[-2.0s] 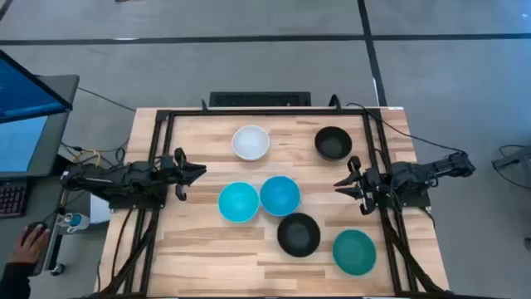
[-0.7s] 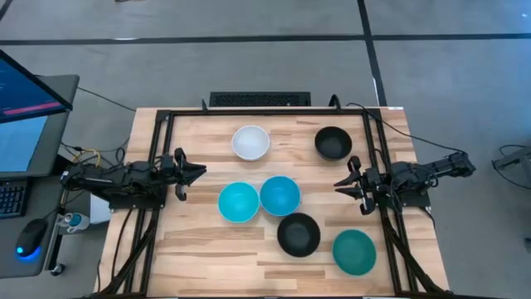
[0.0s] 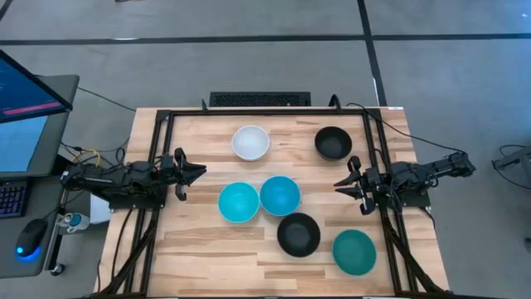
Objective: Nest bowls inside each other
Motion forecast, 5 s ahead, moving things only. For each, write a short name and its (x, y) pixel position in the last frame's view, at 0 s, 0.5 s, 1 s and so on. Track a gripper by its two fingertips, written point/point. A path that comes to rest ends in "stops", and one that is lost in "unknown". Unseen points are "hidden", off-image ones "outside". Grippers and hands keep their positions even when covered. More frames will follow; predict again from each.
robot's left gripper: (207, 167)/(207, 170) (205, 164)/(206, 166) (205, 163)/(205, 165) (208, 167)/(208, 169) (210, 158)/(210, 160) (213, 137)/(214, 140) (222, 140)/(223, 143) (227, 128)/(228, 131) (249, 140)/(249, 143) (253, 136)/(253, 139) (254, 135)/(253, 138)
robot's right gripper: (335, 190)/(334, 185) (336, 191)/(335, 186) (340, 188)/(338, 182) (345, 181)/(343, 176) (354, 170)/(351, 166) (342, 170)/(340, 164) (332, 169)/(331, 164) (315, 165)/(316, 160) (318, 151)/(321, 147) (331, 146)/(334, 142) (326, 157)/(328, 153)

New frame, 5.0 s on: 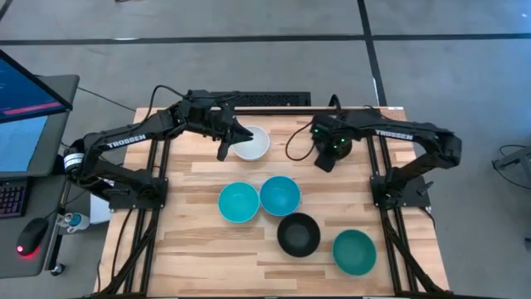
small black bowl: (333, 143) (333, 143) (333, 143) (333, 143) (331, 142) (324, 138) (324, 142) (308, 152) (296, 165) (289, 179) (287, 188)
robot's left gripper: (254, 135)/(253, 138) (254, 135)/(253, 138) (254, 135)/(253, 138) (253, 132)/(252, 135) (252, 132)/(252, 135) (252, 130)/(252, 133) (252, 131)/(252, 134) (252, 130)/(252, 134) (252, 130)/(252, 133) (246, 139)/(245, 142) (221, 168)/(218, 171)
robot's right gripper: (326, 157)/(328, 153) (325, 155)/(327, 152) (323, 156)/(326, 153) (319, 157)/(321, 153) (318, 155)/(320, 152) (317, 156)/(318, 154) (317, 161)/(317, 160) (300, 172)/(301, 172) (294, 192)/(294, 192) (286, 205)/(286, 205) (281, 210)/(282, 210)

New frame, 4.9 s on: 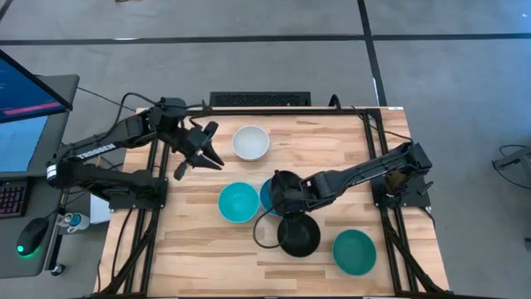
small black bowl: (287, 189) (287, 187) (283, 195) (281, 199) (281, 199) (284, 197) (291, 197) (291, 194) (291, 196) stops
large black bowl: (299, 235) (299, 235) (300, 242) (301, 244) stops
robot's right gripper: (283, 212)/(283, 212) (283, 209)/(283, 209) (282, 219)/(283, 217) (280, 221)/(281, 218) (283, 221)/(283, 217) (284, 217)/(284, 216) (291, 217)/(291, 217) (290, 214)/(290, 214) (291, 216)/(291, 215) (291, 224)/(292, 220) (290, 222)/(290, 218)

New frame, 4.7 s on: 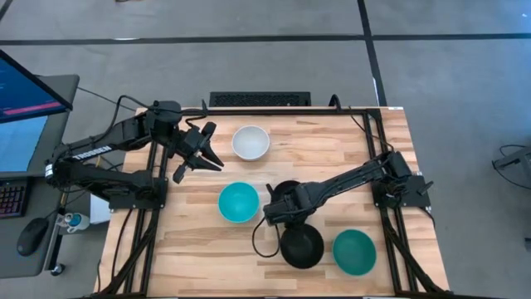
robot's left gripper: (224, 166)/(222, 169) (224, 166)/(222, 169) (223, 166)/(221, 170) (224, 167)/(222, 170) (226, 163)/(224, 167) (225, 165)/(223, 168) (218, 176)/(215, 180) (220, 173)/(218, 176) stops
robot's right gripper: (293, 224)/(293, 220) (296, 223)/(296, 218) (303, 224)/(304, 219) (317, 234)/(318, 230) (317, 234)/(319, 230) (309, 232)/(311, 228) (310, 228)/(312, 225) (311, 229)/(313, 225) (309, 231)/(311, 227) (313, 232)/(315, 228) (314, 229)/(314, 229)

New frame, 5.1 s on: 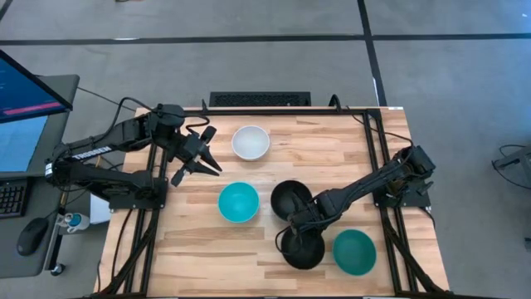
large black bowl: (303, 247) (299, 230) (295, 212) (291, 195) (293, 199) (294, 203) (292, 205) (292, 209) (292, 212) stops
robot's right gripper: (314, 229)/(314, 229) (315, 226)/(315, 226) (312, 193)/(312, 193) (303, 177)/(303, 177) (305, 180)/(305, 180) (305, 184)/(305, 184) (306, 186)/(306, 186) (301, 188)/(301, 188) (298, 196)/(300, 192) (300, 198)/(302, 194) (285, 198)/(286, 193)

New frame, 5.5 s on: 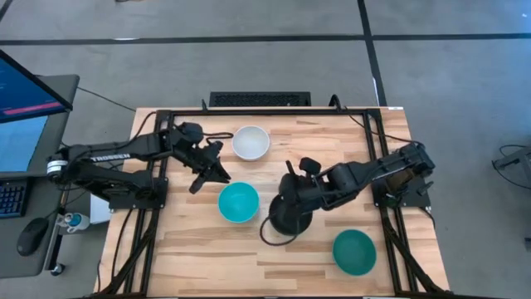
turquoise bowl: (238, 203) (238, 203) (238, 203) (238, 203) (238, 203) (237, 203) (236, 204) (250, 198) (267, 197) (280, 200) (290, 202)
robot's left gripper: (231, 179)/(230, 182) (232, 183)/(231, 185) (234, 186)/(233, 189) (233, 180)/(233, 182) (228, 181)/(228, 184) (232, 186)/(232, 189) (238, 185)/(238, 186) (255, 176)/(255, 176) (264, 176)/(264, 176) (287, 178)/(287, 178) (290, 181)/(290, 181)
robot's right gripper: (287, 195)/(288, 189) (284, 190)/(287, 185) (270, 218)/(273, 213) (262, 234)/(264, 228) (261, 229)/(263, 224) (261, 228)/(263, 223) (269, 227)/(271, 221) (298, 225)/(300, 220) (321, 228)/(321, 224) (333, 226)/(334, 223) (336, 222)/(336, 219)

